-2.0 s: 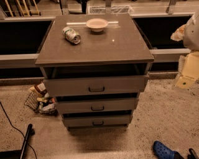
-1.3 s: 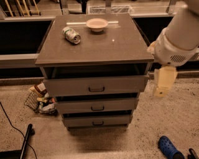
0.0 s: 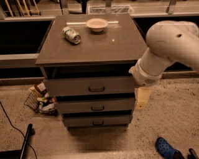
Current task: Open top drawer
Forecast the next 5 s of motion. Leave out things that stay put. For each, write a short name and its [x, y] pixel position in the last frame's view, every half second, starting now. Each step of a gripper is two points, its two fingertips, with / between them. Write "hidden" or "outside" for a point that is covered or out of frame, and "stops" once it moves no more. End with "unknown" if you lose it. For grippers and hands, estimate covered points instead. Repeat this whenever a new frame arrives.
robot gripper with yellow fingers: [129, 71]/[139, 109] [125, 72]/[134, 108] [121, 72]/[129, 107] [120, 72]/[129, 106] [120, 71]/[129, 104] [119, 70]/[127, 100] [119, 69]/[126, 98] [120, 72]/[125, 100] [120, 79]/[123, 98] [120, 85]/[122, 96] [120, 87]/[122, 95]

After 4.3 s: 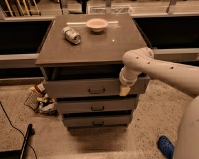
grey drawer with black handle: [96, 83] [96, 84] [96, 86] [96, 87] [96, 87] [96, 87] [96, 87] [97, 89] [97, 92] [97, 95] [97, 96]
robot gripper with yellow fingers: [120, 84]/[122, 96] [120, 86]/[122, 95] [121, 88]/[123, 95] [121, 88]/[123, 97] [121, 87]/[123, 99] [119, 82]/[125, 109] [118, 83]/[125, 114] [118, 86]/[124, 113] [119, 96]/[122, 106] [120, 99]/[123, 109] [120, 99]/[124, 110]

